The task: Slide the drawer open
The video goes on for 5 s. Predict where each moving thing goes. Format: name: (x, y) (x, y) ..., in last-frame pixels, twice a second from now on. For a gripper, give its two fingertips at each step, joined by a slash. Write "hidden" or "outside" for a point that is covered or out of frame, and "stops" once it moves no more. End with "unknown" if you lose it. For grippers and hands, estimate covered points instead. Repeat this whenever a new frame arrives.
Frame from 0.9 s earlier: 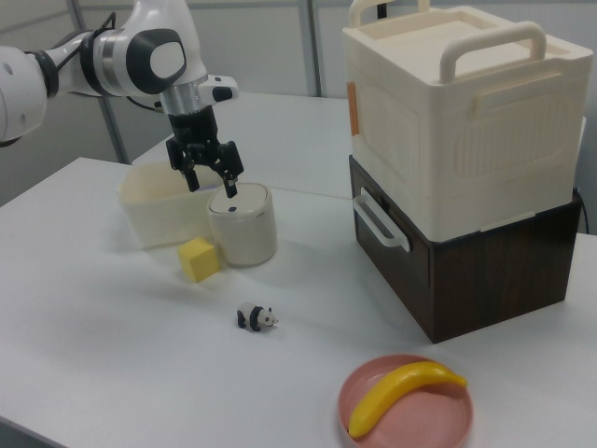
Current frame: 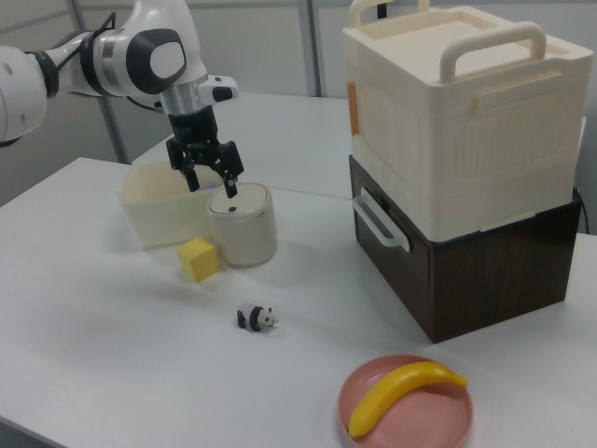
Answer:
dark wooden drawer with white handle: (414, 221) (414, 221) (414, 221) (414, 221) (414, 221) (414, 221) (414, 221) (414, 221) (414, 221) (414, 221) (396, 228)
gripper: (234, 197)/(199, 192) (234, 197)/(199, 192) (243, 199)/(208, 194) (237, 203)/(202, 198) (231, 216)/(199, 213) (246, 217)/(231, 217) (333, 201)/(315, 209) (381, 212)/(364, 224) (378, 224)/(361, 235) (380, 227)/(364, 239) (353, 226)/(337, 238)

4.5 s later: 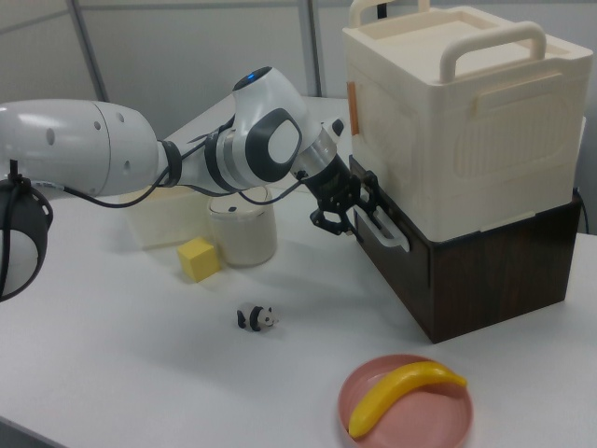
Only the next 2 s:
dark wooden drawer with white handle: (414, 221) (395, 228) (376, 235) (365, 239) (365, 239)
gripper: (380, 227)/(364, 239) (350, 226)/(334, 239) (314, 225)/(298, 237) (275, 209)/(255, 220) (213, 196)/(177, 192)

